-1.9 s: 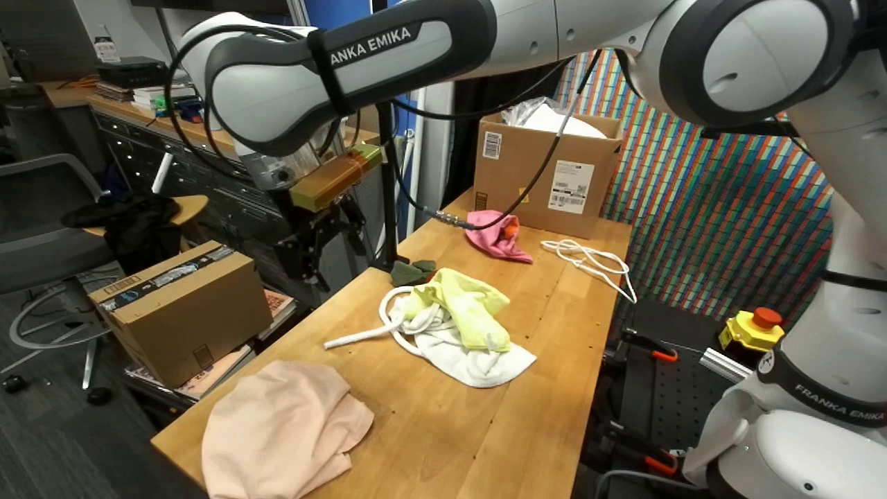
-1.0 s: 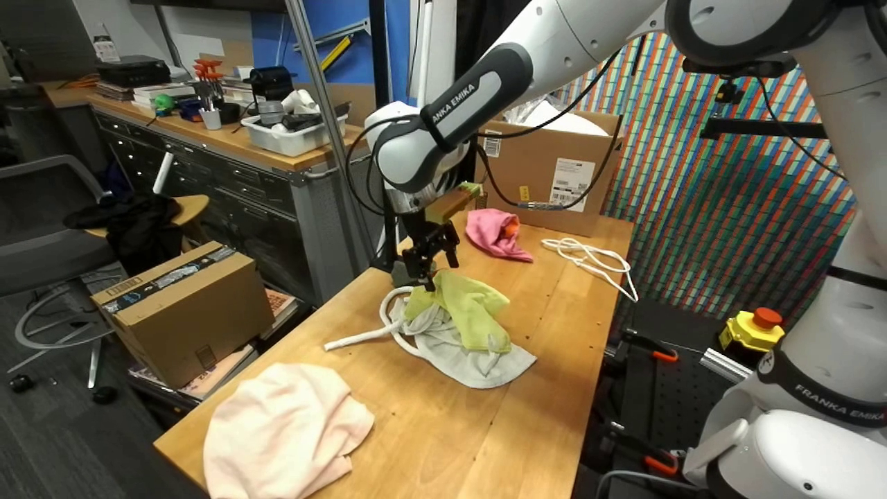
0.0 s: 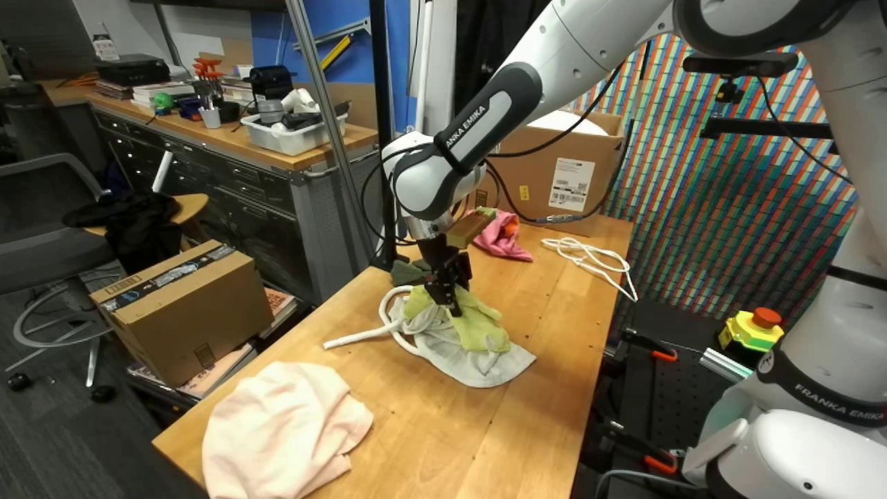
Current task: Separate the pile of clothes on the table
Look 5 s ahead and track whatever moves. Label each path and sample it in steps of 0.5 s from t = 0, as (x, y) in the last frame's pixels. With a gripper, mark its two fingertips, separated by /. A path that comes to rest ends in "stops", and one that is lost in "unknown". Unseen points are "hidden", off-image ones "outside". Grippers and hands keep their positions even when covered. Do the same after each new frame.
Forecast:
yellow-green cloth: (460, 315) (459, 313) (449, 296) (433, 275) (435, 301) (441, 331) (462, 380) (483, 427) (493, 442) (513, 448) (510, 455)
gripper: (469, 302)/(459, 315) (464, 298)/(463, 299) (458, 275)/(458, 276) (458, 233)/(457, 234) (467, 237)/(467, 239) (468, 293)/(469, 295) (487, 351)/(488, 353) (497, 407)/(498, 409) (494, 434)/(494, 436) (522, 439)/(522, 440) (523, 452)/(523, 454)

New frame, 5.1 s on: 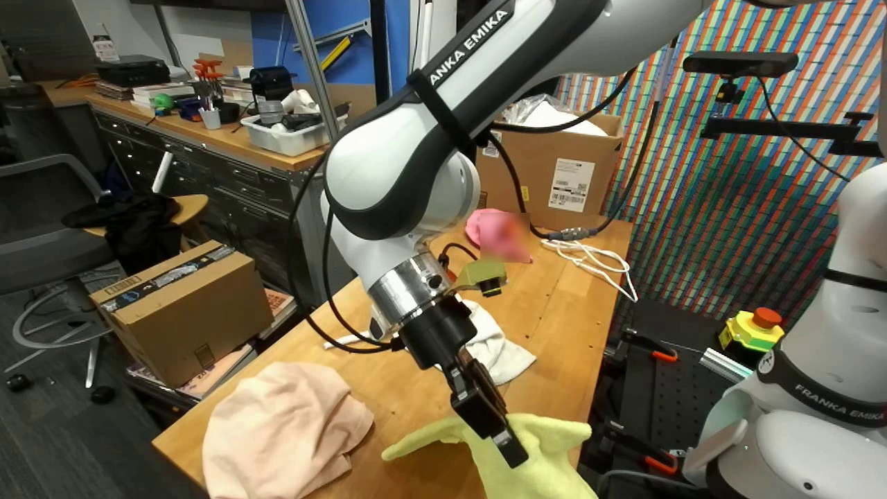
yellow-green cloth: (509, 456) (462, 467) (446, 471) stops
gripper: (522, 453)/(522, 457) (506, 443)/(506, 470) (463, 398)/(450, 433) (459, 343)/(444, 373) (461, 325)/(443, 354) (467, 313)/(445, 339) (469, 312)/(447, 339) (473, 318)/(449, 345) (473, 318)/(447, 344) (476, 321)/(448, 346) (481, 335)/(462, 353)

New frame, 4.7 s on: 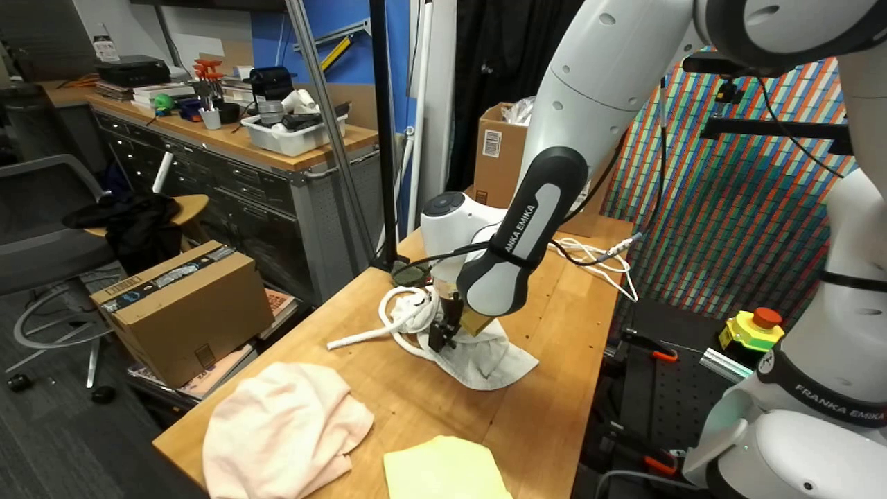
white cloth: (471, 347) (472, 343) (474, 330) (479, 294) (478, 274) (500, 276) (525, 281) (548, 295) (560, 304) (560, 351) (561, 356)
gripper: (480, 325)/(453, 350) (479, 337)/(464, 350) (477, 319)/(475, 320) (490, 272)/(488, 273) (492, 249)/(492, 249) (505, 251)/(505, 251) (536, 252)/(536, 252) (563, 262)/(563, 262) (575, 271)/(575, 272) (580, 270)/(578, 280) (571, 262)/(559, 285)

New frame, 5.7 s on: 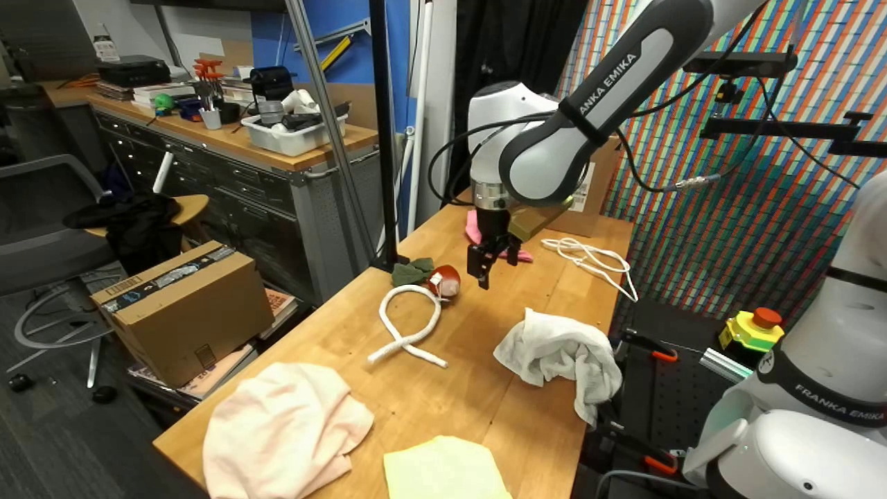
gripper: (511, 263)/(486, 286) (487, 267)/(456, 286) (492, 281)/(458, 297) (496, 295)/(460, 308) (470, 271)/(434, 284) (440, 251)/(403, 263) (439, 240)/(404, 255) (441, 247)/(409, 265) (450, 254)/(419, 272) (455, 261)/(425, 278) (461, 267)/(432, 283)

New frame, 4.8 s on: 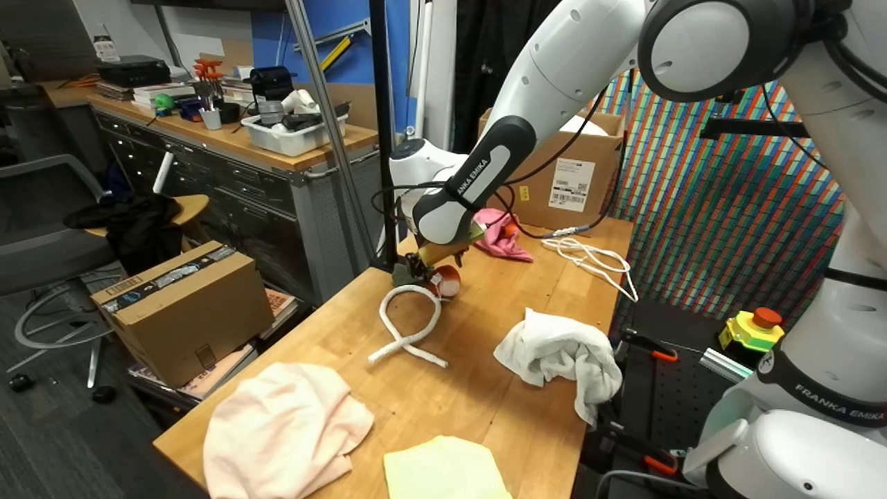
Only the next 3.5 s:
red plush radish with green leaves: (427, 279) (436, 276) (445, 272) (452, 267) stops
gripper: (458, 264)/(428, 281) (469, 269)/(440, 286) (480, 264)/(451, 280) (485, 258)/(457, 274) (489, 255)/(461, 270) (478, 259)/(449, 279) (490, 236)/(469, 264) (513, 211)/(503, 237)

